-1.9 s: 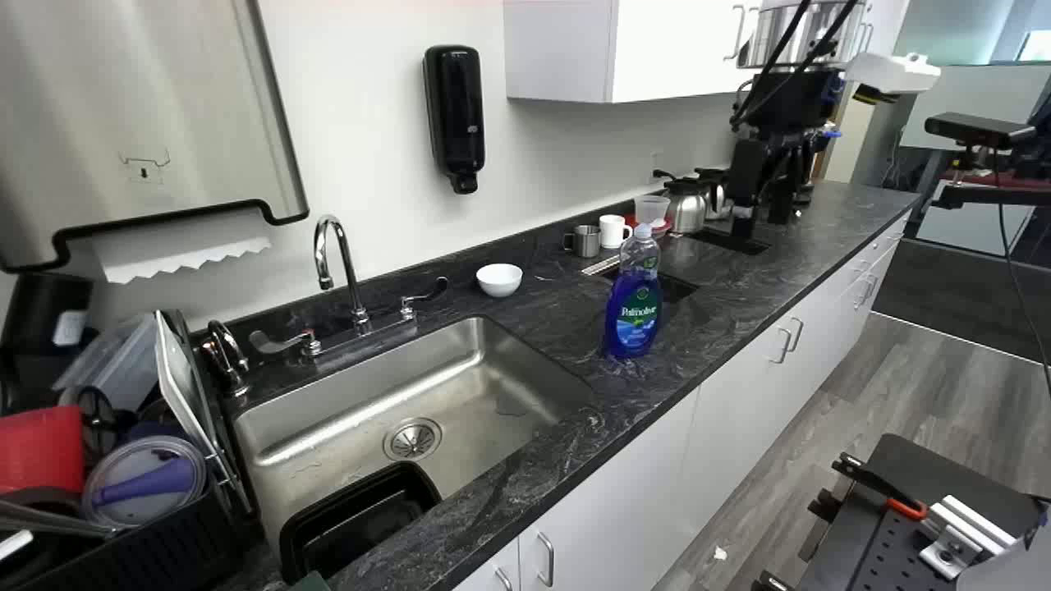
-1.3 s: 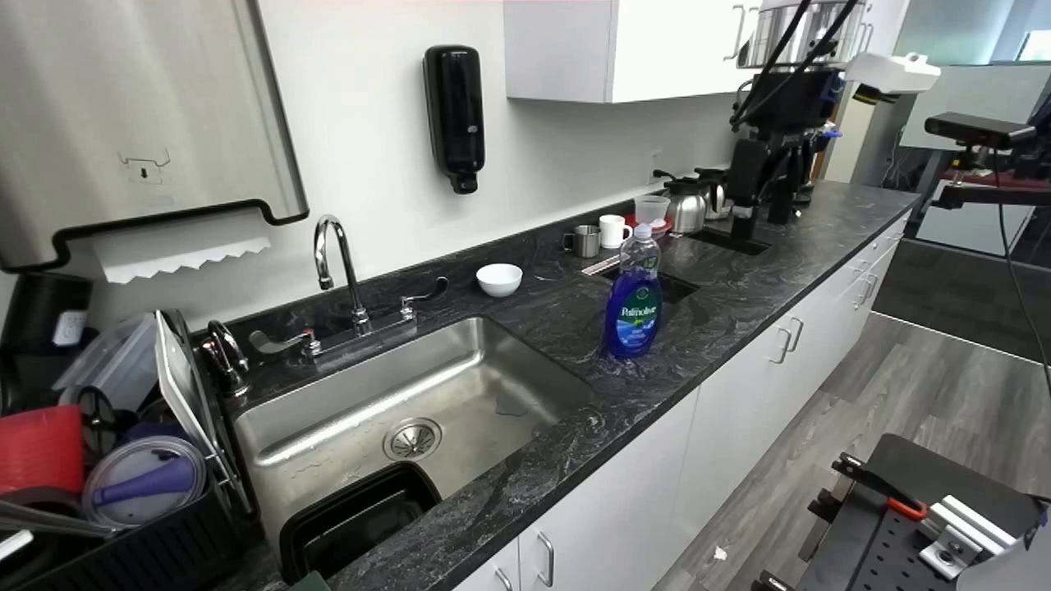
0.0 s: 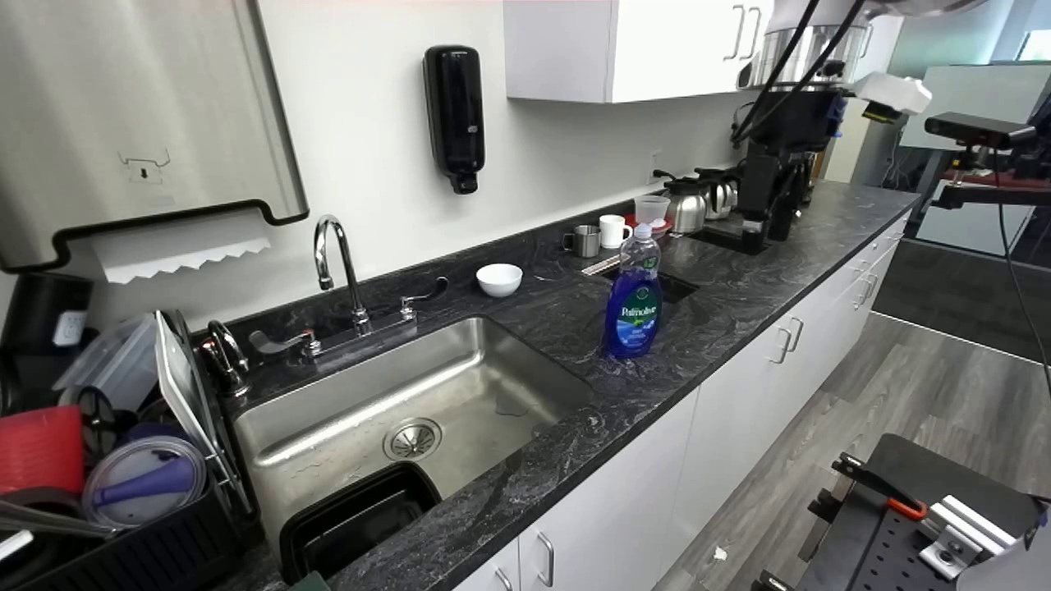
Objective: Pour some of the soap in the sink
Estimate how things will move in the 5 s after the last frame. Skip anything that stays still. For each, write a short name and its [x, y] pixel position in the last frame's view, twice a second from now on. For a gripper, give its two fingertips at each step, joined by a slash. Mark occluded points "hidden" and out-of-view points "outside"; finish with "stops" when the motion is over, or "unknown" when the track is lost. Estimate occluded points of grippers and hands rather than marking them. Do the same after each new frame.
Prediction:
gripper: [773, 238]/[750, 252] [765, 249]/[755, 259] [743, 253]/[737, 265] [729, 251]/[728, 262] [725, 234]/[731, 243] [727, 237]/[737, 246] [724, 238]/[734, 247] [724, 238]/[734, 247] [718, 237]/[734, 250] [714, 250]/[733, 266] [697, 250]/[715, 268]

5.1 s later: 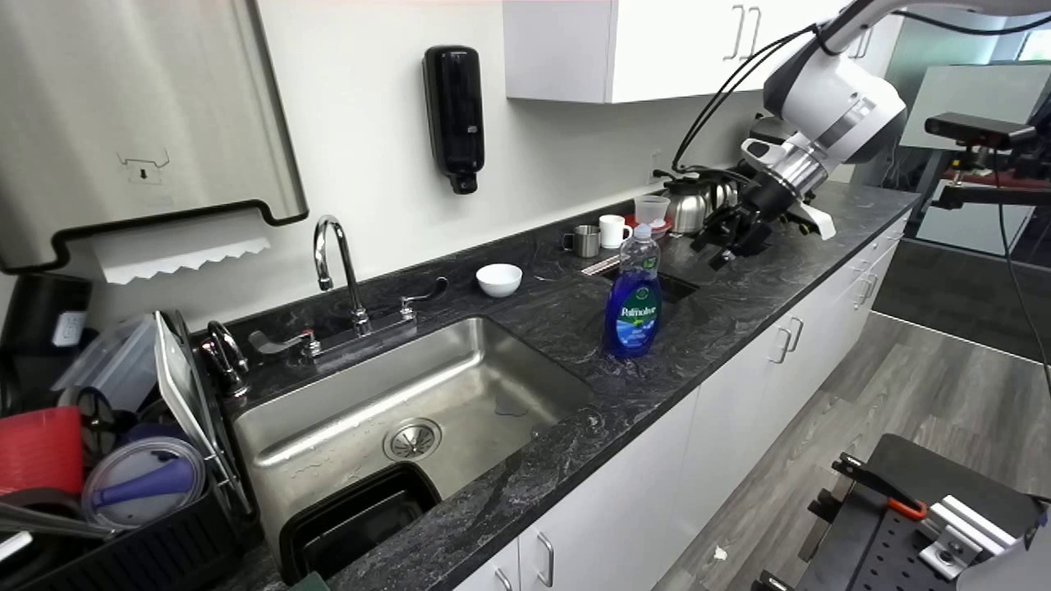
gripper: [695, 250]/[713, 269] [683, 257]/[701, 274] [677, 259]/[696, 275] [666, 265]/[685, 281] [657, 266]/[676, 283] [657, 266]/[676, 282] [663, 281]/[685, 299] [664, 284]/[688, 304] [651, 282]/[673, 303] [633, 279]/[653, 301] [631, 282]/[651, 303]

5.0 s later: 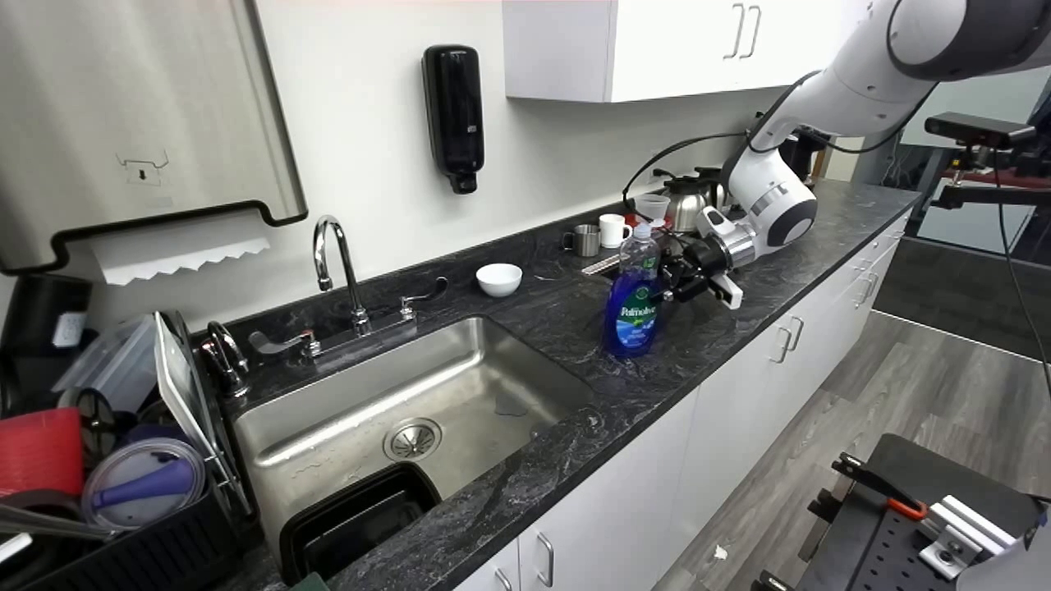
blue dish soap bottle: [634, 297] [634, 297] [634, 297] [633, 298] [626, 302] [617, 307] [614, 310] [613, 309] [608, 311] [603, 313] [596, 316]
gripper: [631, 282]/[651, 303] [634, 301]/[654, 322] [634, 302]/[654, 323] [633, 308]/[644, 320] [631, 312]/[639, 320] [619, 319]/[630, 328] [616, 322]/[628, 331] [616, 321]/[627, 330] [612, 320]/[623, 329] stops

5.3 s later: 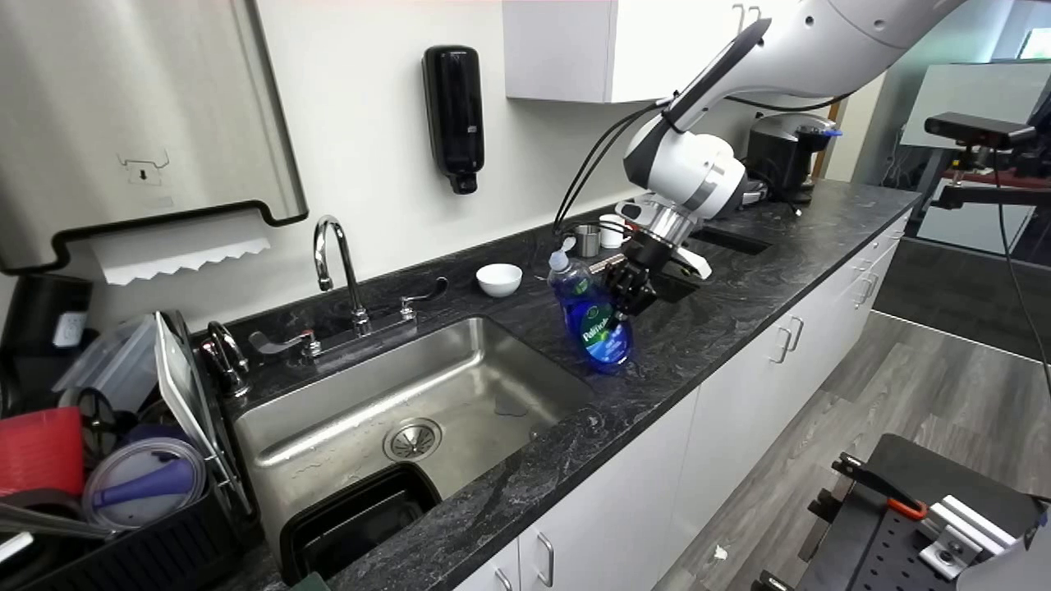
blue dish soap bottle: [593, 317] [582, 349] [580, 361] [589, 356] [602, 349] [612, 344] stops
gripper: [600, 320]/[610, 329] [590, 343]/[600, 352] [591, 342]/[602, 351] [599, 336]/[609, 345] [614, 328]/[625, 337] [623, 323]/[634, 332] [627, 322]/[638, 330] [627, 322]/[638, 330] [627, 322]/[639, 330] [626, 322]/[640, 333] [625, 325]/[656, 345]

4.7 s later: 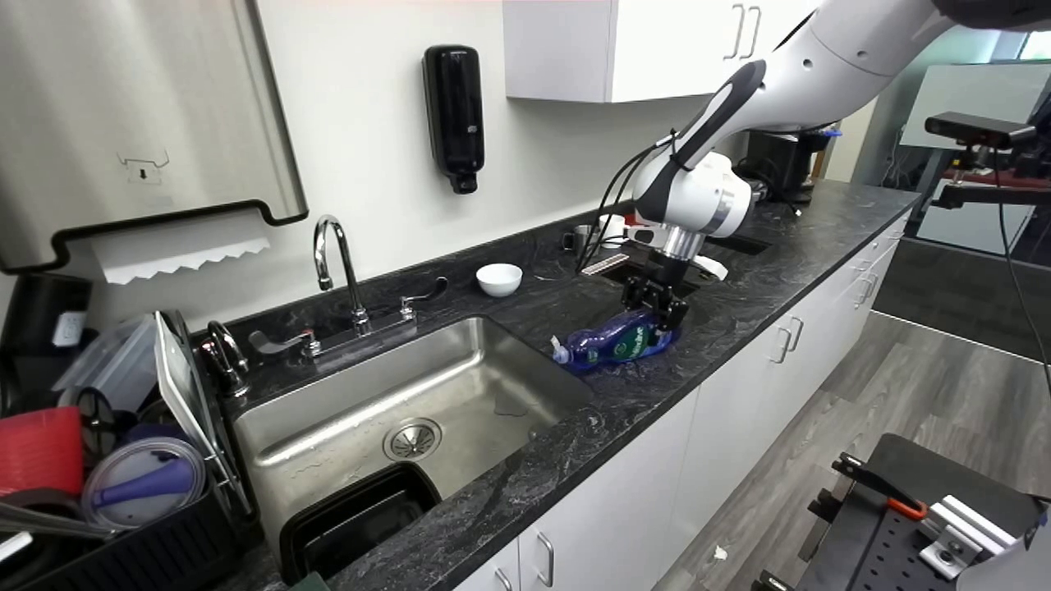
blue dish soap bottle: [619, 341] [618, 341] [616, 344] [619, 348] [624, 352] [629, 356] [633, 357] [635, 358] [629, 356] [619, 347] [611, 336]
gripper: [628, 329]/[650, 344] [622, 325]/[654, 345] [609, 330]/[642, 350] [602, 339]/[637, 358] [604, 347]/[639, 365] [603, 351]/[639, 369] [603, 360]/[637, 377] [602, 363]/[629, 377] [597, 362]/[620, 375] [584, 345]/[600, 357] [577, 329]/[589, 342]

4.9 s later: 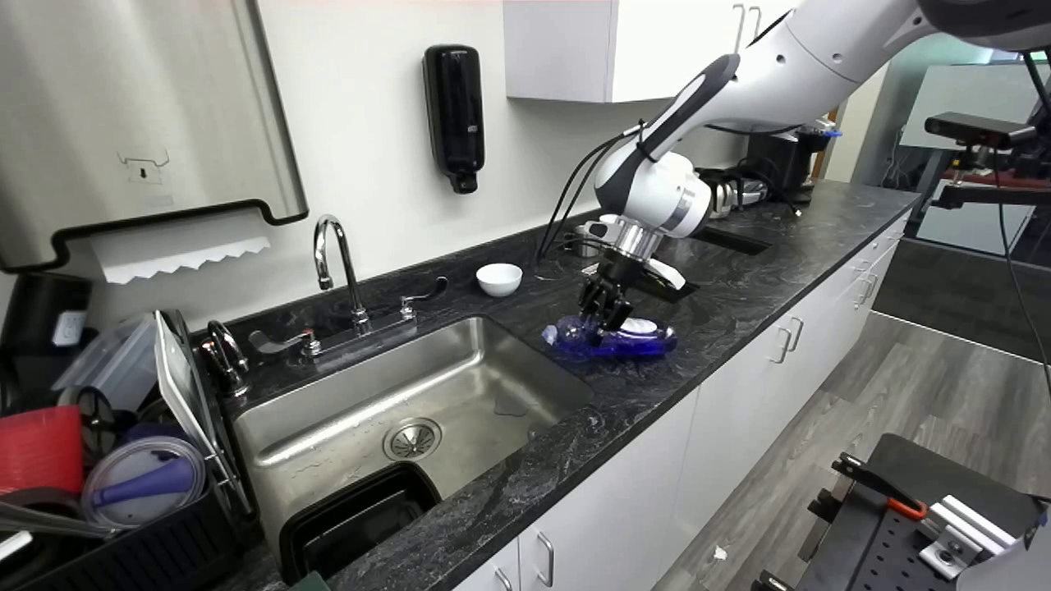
blue dish soap bottle: [613, 338] [606, 331] [605, 325] [606, 320] [605, 315] [604, 311] [602, 307] [600, 303] [602, 299] [605, 295] [608, 292]
gripper: [580, 332]/[593, 345] [572, 321]/[582, 334] [573, 315]/[585, 330] [575, 309]/[587, 324] [576, 299]/[585, 314] [575, 295]/[582, 310] [575, 289]/[581, 302] [575, 282]/[580, 295] [575, 277]/[579, 289] [586, 269]/[590, 281] [597, 266]/[602, 278]

